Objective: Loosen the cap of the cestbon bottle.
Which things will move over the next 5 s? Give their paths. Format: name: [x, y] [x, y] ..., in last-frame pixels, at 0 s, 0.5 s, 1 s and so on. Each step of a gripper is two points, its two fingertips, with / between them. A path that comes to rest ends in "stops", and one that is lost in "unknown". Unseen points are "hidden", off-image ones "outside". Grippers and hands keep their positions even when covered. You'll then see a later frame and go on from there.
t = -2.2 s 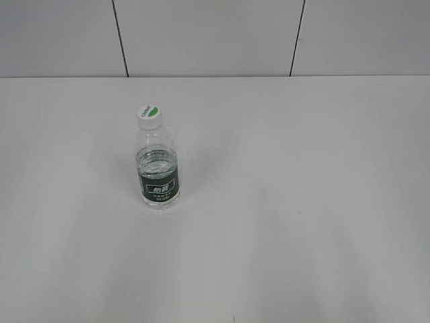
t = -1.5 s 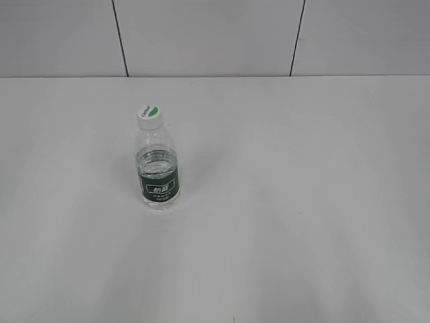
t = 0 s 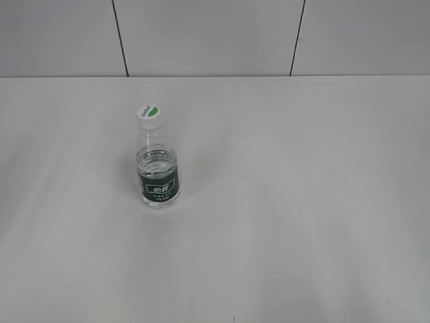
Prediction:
robot's left gripper: outside [3, 102]/[37, 110] [75, 148]/[98, 161] [102, 172]/[115, 196] [117, 174]/[120, 206] [126, 155]/[128, 181] [130, 164]/[129, 189] [130, 169]/[128, 195] [130, 168]/[128, 193] [135, 160]/[134, 191] [156, 152]/[159, 184]

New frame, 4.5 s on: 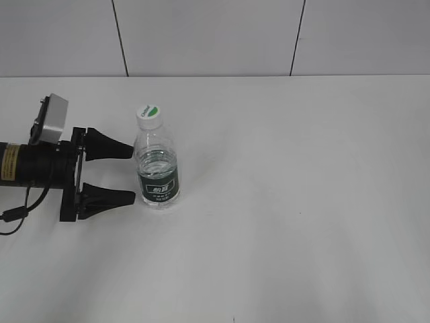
clear water bottle with green label: [157, 161] [157, 161] [157, 161] [156, 160] [156, 159] [156, 159] [156, 159] [159, 156] [181, 148] [211, 142] [219, 152]
robot's left gripper: [135, 159]/[135, 191] [157, 152]/[160, 183] [173, 153]/[178, 183] [175, 159]/[181, 186] [176, 164]/[180, 182] [176, 164]/[180, 182] [176, 163]/[180, 182] [176, 162]/[180, 180] [201, 156]/[205, 174] [235, 147]/[241, 166] [241, 160]/[247, 179]

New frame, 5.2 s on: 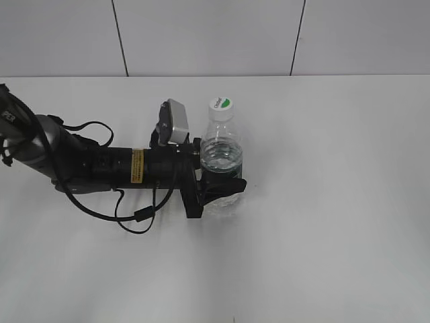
clear water bottle with green label: [222, 155] [221, 160] [222, 161] [222, 163] stops
robot's left gripper: [240, 164]/[245, 182] [237, 167]/[243, 185] [240, 168]/[245, 186] [241, 172]/[246, 191] [242, 168]/[246, 186] [239, 172]/[244, 190] stops
robot's right gripper: outside [426, 116]/outside [374, 106]/[406, 110] [288, 85]/[317, 87] [284, 84]/[313, 85] [279, 84]/[307, 85] [241, 82]/[269, 82] [231, 77]/[262, 81] [210, 85]/[243, 90] [208, 106]/[241, 110] [208, 119]/[235, 121]

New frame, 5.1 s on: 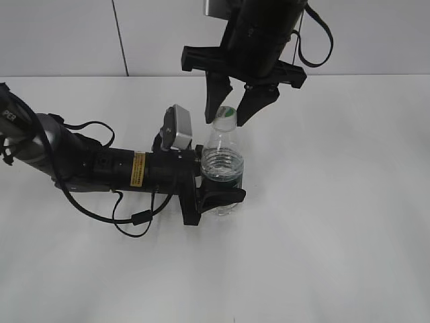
robot's right gripper: [209, 119]/[234, 121] [212, 119]/[234, 121] [213, 122]/[232, 118] [215, 124]/[228, 115] [218, 126]/[223, 113] [222, 128]/[219, 113] [226, 130]/[218, 114] [230, 131]/[216, 115] [230, 130]/[218, 115] stops

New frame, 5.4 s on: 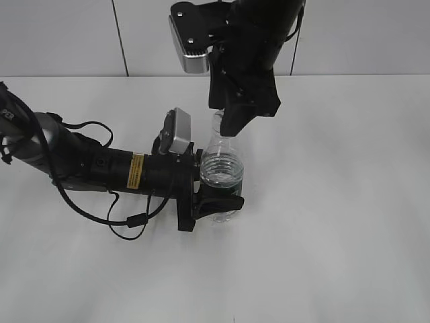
robot's right gripper: [227, 130]/[216, 107] [223, 126]/[220, 104] [217, 106]/[224, 86] [208, 95]/[235, 91] [219, 105]/[250, 107] [210, 107]/[241, 111] [208, 114]/[240, 118] [209, 116]/[241, 118] [211, 116]/[242, 117] [210, 121]/[240, 122] [213, 123]/[235, 123]

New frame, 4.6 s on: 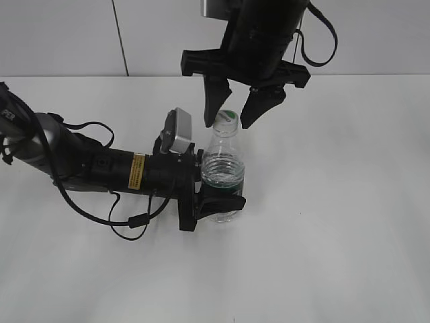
robot's left gripper: [241, 181]/[244, 200] [241, 181]/[244, 200] [241, 182]/[244, 202] [241, 183]/[244, 202] [241, 184]/[243, 203] [241, 185]/[243, 205] [241, 185]/[243, 205] [241, 185]/[243, 205] [241, 186]/[243, 206] stops
robot's right gripper: [210, 122]/[240, 123] [213, 123]/[235, 123] [215, 126]/[233, 120] [219, 130]/[227, 117] [220, 132]/[220, 117] [223, 133]/[218, 117] [226, 133]/[218, 117] [226, 133]/[218, 117] [227, 133]/[219, 113] [223, 123]/[216, 100] [211, 79]/[225, 62]

